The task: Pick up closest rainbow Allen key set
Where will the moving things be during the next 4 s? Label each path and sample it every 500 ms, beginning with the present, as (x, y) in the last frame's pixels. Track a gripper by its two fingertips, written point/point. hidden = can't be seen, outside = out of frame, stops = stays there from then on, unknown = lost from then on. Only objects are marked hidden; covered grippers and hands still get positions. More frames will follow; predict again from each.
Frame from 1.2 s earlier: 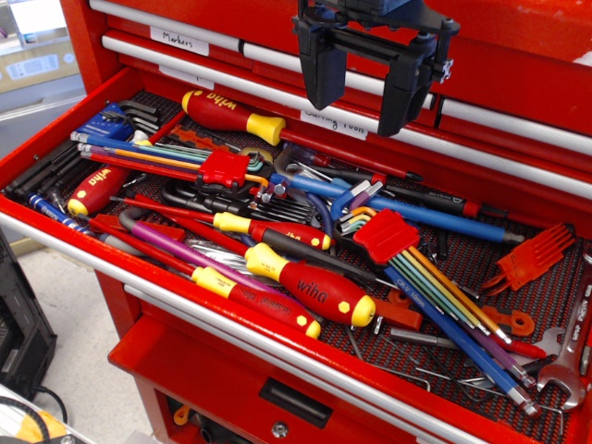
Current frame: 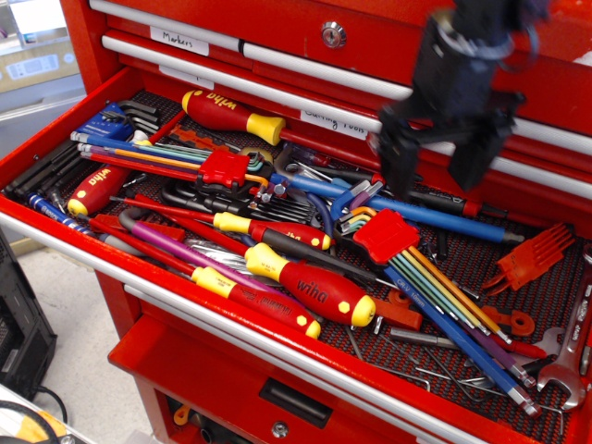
rainbow Allen key set with red holder: (425, 277) (425, 277) (425, 277) (425, 274) (426, 269) (425, 258) (415, 242) (401, 207) (396, 176)
black robot gripper: (400, 196)/(465, 189) (391, 235)/(456, 218) (382, 273)/(448, 248) (386, 288)/(442, 260) (399, 286)/(439, 259) (396, 271)/(439, 246) (388, 251)/(434, 227) (377, 216)/(425, 191) (373, 189)/(422, 164)

